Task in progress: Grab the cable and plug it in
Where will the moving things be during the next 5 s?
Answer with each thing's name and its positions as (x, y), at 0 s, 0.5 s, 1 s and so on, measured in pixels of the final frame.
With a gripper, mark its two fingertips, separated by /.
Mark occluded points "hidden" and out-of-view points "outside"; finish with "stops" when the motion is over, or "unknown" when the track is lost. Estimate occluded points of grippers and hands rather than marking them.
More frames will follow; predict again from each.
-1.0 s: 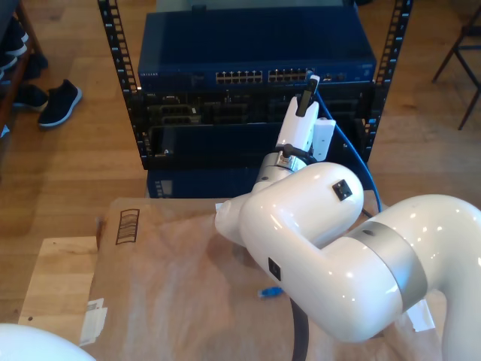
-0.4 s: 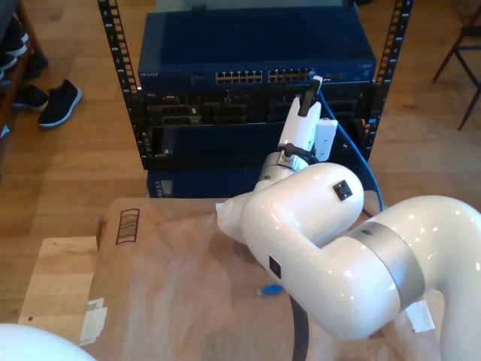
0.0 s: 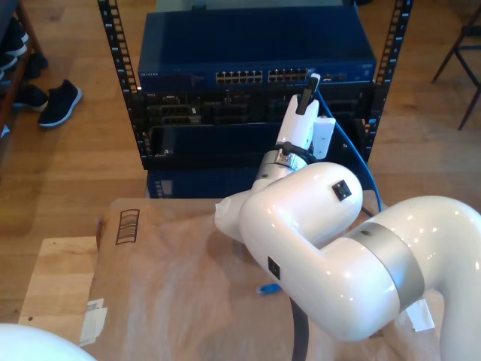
robot's right gripper: (315, 82)/(315, 85) (313, 83)/(313, 87) (314, 84)/(313, 88) (315, 82)/(314, 86) (317, 81)/(317, 85) (316, 81)/(316, 84) (314, 81)/(314, 84) (313, 82)/(313, 86) (312, 78)/(312, 82) (315, 76)/(314, 80) (317, 93)/(316, 105)

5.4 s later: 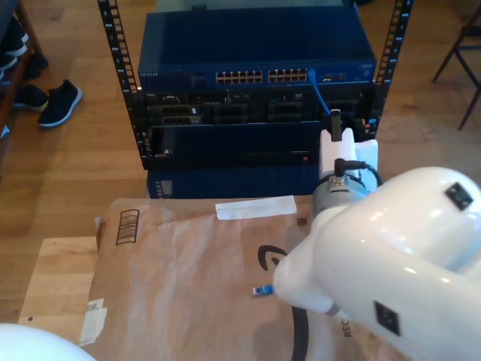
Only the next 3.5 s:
robot's right gripper: (336, 120)/(338, 139) (390, 114)/(401, 144) outside outside outside outside outside outside

